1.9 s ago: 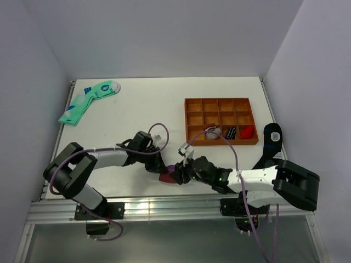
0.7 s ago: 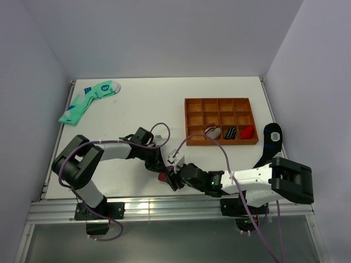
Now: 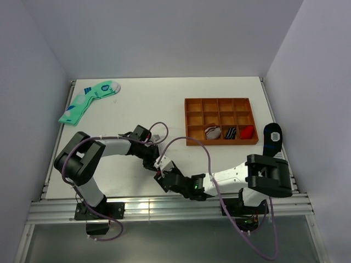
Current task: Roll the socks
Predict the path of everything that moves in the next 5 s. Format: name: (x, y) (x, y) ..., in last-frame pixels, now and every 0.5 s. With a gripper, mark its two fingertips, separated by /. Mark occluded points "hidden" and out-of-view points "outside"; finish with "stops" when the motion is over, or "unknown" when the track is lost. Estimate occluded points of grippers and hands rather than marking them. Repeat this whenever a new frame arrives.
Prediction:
maroon and purple rolled sock: (163, 172) hidden hidden hidden hidden (145, 168) (144, 168) (146, 167) stops
robot's left gripper: (165, 172)/(165, 172) (162, 170)/(162, 170) (159, 167)/(161, 166) (153, 160)/(157, 158) (150, 155)/(157, 153) (143, 150)/(152, 146) (133, 152)/(142, 146) (129, 161)/(137, 154) (133, 162)/(140, 156) (133, 168)/(141, 160) (137, 167)/(143, 160)
robot's right gripper: (160, 180)/(167, 172) (158, 177)/(163, 173) (155, 175)/(160, 171) (149, 170)/(154, 168) (143, 170)/(148, 168) stops

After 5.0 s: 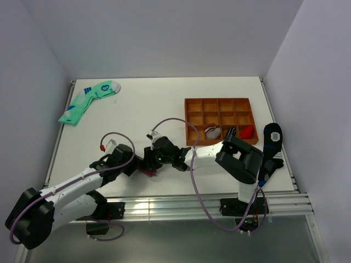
maroon and purple rolled sock: (148, 167) (149, 167) (150, 167) (154, 168) (154, 167) (155, 167) hidden (155, 166) stops
robot's left gripper: (137, 166)/(143, 160) (139, 164)/(143, 160) (141, 162)/(145, 160) (147, 163)/(150, 160) stops
robot's right gripper: (143, 170)/(147, 168) (143, 169)/(147, 168) (144, 167)/(149, 165) (149, 169)/(157, 166) (151, 171)/(160, 166) (158, 178)/(167, 171) (148, 173)/(157, 164) (150, 176)/(158, 167) (157, 175)/(166, 166) (158, 168)/(172, 165) (161, 177)/(171, 182)

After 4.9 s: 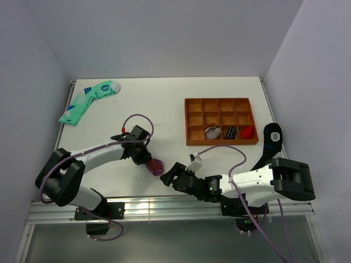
robot's right gripper: (161, 177)/(171, 181) (155, 174)/(162, 182) (152, 173)/(158, 183) (153, 168)/(158, 178) (149, 165)/(154, 176) (151, 164)/(158, 173) (151, 163)/(159, 171) (151, 163)/(159, 170) (151, 164)/(161, 168) (155, 162)/(163, 166) (157, 163)/(161, 165)

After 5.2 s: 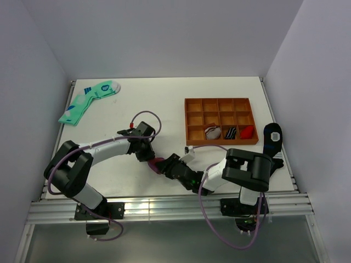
maroon and purple rolled sock: (158, 165) (159, 165) (167, 160) (177, 142) (194, 128) stops
robot's left gripper: (149, 160)/(153, 159) (147, 159)/(152, 157) (139, 152)/(144, 150) (138, 151)/(142, 150) (137, 149)/(141, 148) (137, 149)/(141, 148) (137, 149)/(141, 148) (141, 147)/(145, 146) (167, 118)/(173, 116) (177, 113)/(184, 112) (182, 109)/(188, 109)
robot's right gripper: (157, 163)/(162, 165) (161, 163)/(165, 166) (168, 159)/(173, 161) (180, 138)/(184, 141) (196, 128)/(201, 131) stops

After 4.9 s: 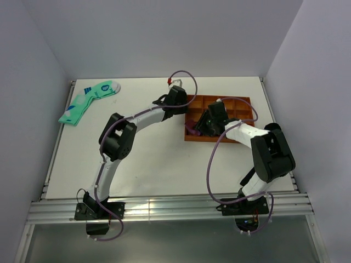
maroon and purple rolled sock: (193, 128) (193, 128) (191, 128) (188, 129) (187, 129) (185, 130) (183, 130) (182, 130) (180, 130) stops
orange compartment tray: (219, 119) (219, 119) (217, 118) (213, 118) (211, 118) (209, 118) (207, 118) (206, 118) (204, 118) stops
robot's left gripper: (181, 110)/(188, 109) (186, 111)/(187, 111) (185, 111)/(185, 111) (181, 112)/(181, 112) (179, 112)/(179, 112) (176, 112)/(177, 112) (175, 112)/(175, 112) (175, 112)/(175, 112) (171, 113)/(171, 113) stops
robot's right gripper: (195, 129)/(200, 132) (195, 129)/(199, 132) (193, 129)/(197, 132) (190, 132)/(194, 135) (188, 133)/(193, 136) (187, 133)/(191, 136) (185, 132)/(190, 136) (186, 132)/(190, 136) (183, 133)/(187, 136) (182, 132)/(186, 135) (180, 130)/(187, 135)

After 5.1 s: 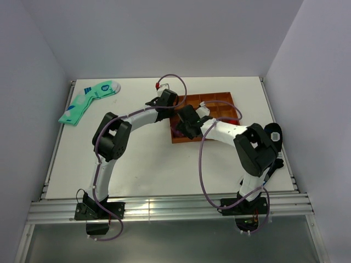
robot's left gripper: (170, 113)/(170, 113) (170, 114)/(170, 114) (170, 114)/(170, 114) (170, 114)/(170, 114) (169, 115)/(169, 115) (167, 116)/(169, 116) (162, 115)/(168, 114) (163, 129)/(169, 128) (168, 127)/(174, 126) (169, 129)/(175, 128) (169, 129)/(174, 129)

